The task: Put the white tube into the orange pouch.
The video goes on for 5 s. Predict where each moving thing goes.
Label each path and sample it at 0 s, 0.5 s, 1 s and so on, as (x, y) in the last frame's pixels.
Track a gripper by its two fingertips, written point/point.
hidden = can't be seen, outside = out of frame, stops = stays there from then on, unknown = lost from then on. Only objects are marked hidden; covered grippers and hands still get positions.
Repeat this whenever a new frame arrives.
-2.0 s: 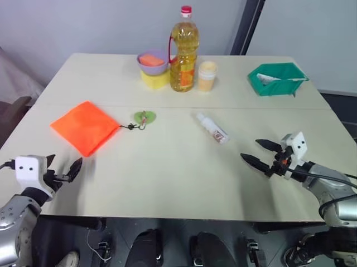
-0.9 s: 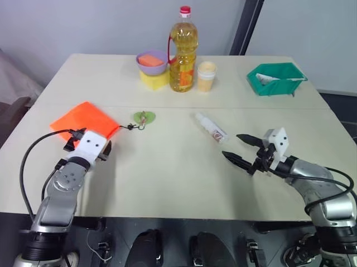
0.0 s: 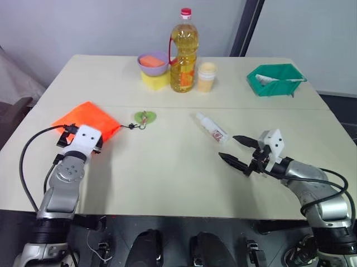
orange drawstring pouch: (86, 127) (85, 126) (86, 126) (106, 126) (107, 134) (106, 135) (104, 135) (106, 136) (108, 137) (122, 146) (120, 148)
white tube: (213, 129) (213, 129) (213, 129) (213, 129) (211, 128) (213, 129) (165, 151) (150, 150) (139, 149) (134, 146) (131, 149)
green keychain charm: (144, 118) (144, 118) (145, 119) (145, 119) (143, 120) (144, 120) (144, 120) (144, 120) (143, 120) (139, 125) (139, 126)
left gripper: (75, 123)/(102, 135) (80, 132)/(88, 135) (86, 132)/(89, 133) (116, 130)/(119, 131) (122, 134)/(126, 136) (126, 139)/(128, 140) (110, 143)/(112, 145) (115, 143)/(117, 145) (122, 144)/(124, 146) (144, 152)/(146, 154) (139, 162)/(141, 164)
right gripper: (218, 152)/(233, 136) (219, 154)/(233, 137) (219, 150)/(233, 133) (212, 139)/(230, 129) (210, 140)/(227, 131) (212, 136)/(223, 132) (172, 161)/(180, 150) (156, 159)/(164, 149) (142, 156)/(152, 147) (137, 154)/(143, 143) (137, 158)/(143, 142)

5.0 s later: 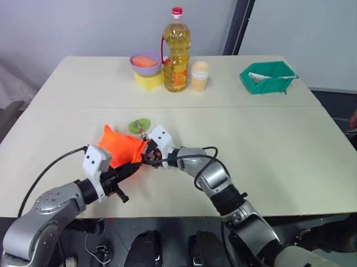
orange drawstring pouch: (120, 148) (113, 151) (112, 151) (118, 154) (117, 154) (122, 152) (142, 147) (141, 151) (141, 152) (143, 152) (143, 149)
white tube: (131, 149) (124, 151) (120, 152) (128, 159) (128, 159) (132, 157) hidden hidden (150, 153) (151, 153) hidden
green keychain charm: (139, 126) (138, 130) (143, 137) (144, 136) (143, 134) (197, 137) (222, 129) (215, 123) (209, 120) (216, 123) (227, 126)
left gripper: (139, 162)/(141, 164) (110, 163)/(112, 165) (103, 162)/(105, 164) (108, 164)/(123, 174) (109, 160)/(123, 168) (125, 145)/(138, 155) (134, 123)/(147, 131) (164, 127)/(170, 140) (184, 130)/(187, 148) (185, 129)/(189, 146) (184, 125)/(190, 144)
right gripper: (137, 158)/(143, 142) (153, 169)/(163, 147) (152, 155)/(160, 132) (144, 150)/(151, 127) (145, 146)/(147, 140) (196, 144)/(198, 142) (221, 138)/(223, 135) (214, 133)/(216, 130) (209, 130)/(211, 127) (215, 132)/(216, 129) (225, 133)/(227, 131)

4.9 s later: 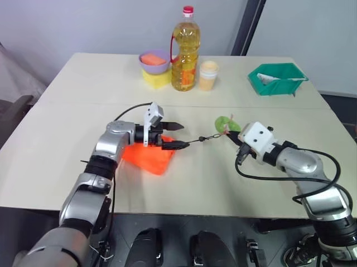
left gripper: (184, 127)/(190, 145) (183, 119)/(190, 142) (190, 122)/(194, 147) (195, 125)/(197, 148) (196, 124)/(199, 146) (199, 125)/(205, 148) (202, 128)/(205, 150) (208, 128)/(206, 147) (204, 131)/(203, 150) (202, 135)/(203, 142) (197, 130)/(202, 139)

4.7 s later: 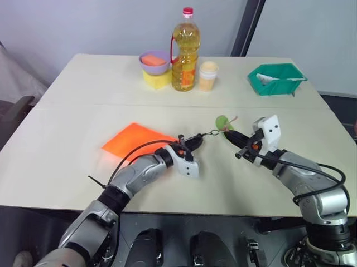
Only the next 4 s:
orange drawstring pouch: (140, 146) (140, 146) (140, 147) (140, 147) (141, 147) (141, 147) (141, 147) (136, 148) (133, 149)
green keychain charm: (224, 124) (224, 125) (224, 126) (226, 127) (228, 127) (228, 127) (228, 127) (231, 125) (233, 123)
left gripper: (201, 135)/(203, 138) (193, 127)/(201, 140) (188, 121)/(199, 142) (192, 125)/(202, 140) (196, 130)/(205, 140) (200, 135)/(206, 142) (203, 137)/(205, 140) (178, 147)/(180, 150) (158, 155)/(160, 158)
right gripper: (223, 132)/(225, 130) (223, 133)/(225, 131) (222, 134)/(225, 132) (225, 135)/(227, 133) (226, 136)/(229, 134) (226, 136)/(229, 134) (226, 136)/(229, 134) (229, 134)/(231, 131) (231, 131)/(233, 129)

